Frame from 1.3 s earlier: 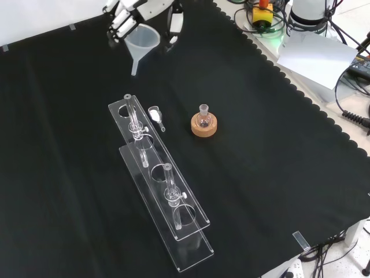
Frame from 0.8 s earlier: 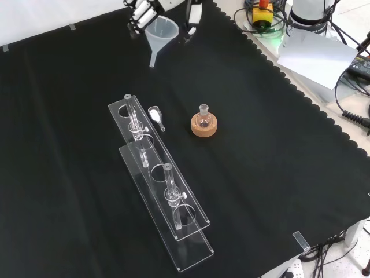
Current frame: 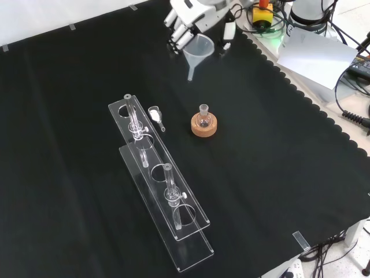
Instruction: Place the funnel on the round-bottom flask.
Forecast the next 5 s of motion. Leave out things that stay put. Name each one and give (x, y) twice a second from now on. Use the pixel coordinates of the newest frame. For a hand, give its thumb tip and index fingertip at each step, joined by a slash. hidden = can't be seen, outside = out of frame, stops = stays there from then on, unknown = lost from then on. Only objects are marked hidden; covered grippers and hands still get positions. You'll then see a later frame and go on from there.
translucent plastic funnel: (197, 53) (205, 61) (209, 72) (208, 79) (208, 83) (208, 85) (207, 88) (206, 91) (205, 94) (204, 95) (202, 96)
white five-fingered robot hand: (223, 53)/(175, 53) (229, 62)/(184, 62) (230, 73)/(189, 76) (229, 79)/(189, 83) (228, 83)/(188, 88) (228, 86)/(187, 90) (228, 88)/(187, 92) (226, 91)/(185, 95) (224, 95)/(184, 100) (225, 95)/(184, 100) (224, 95)/(179, 101)

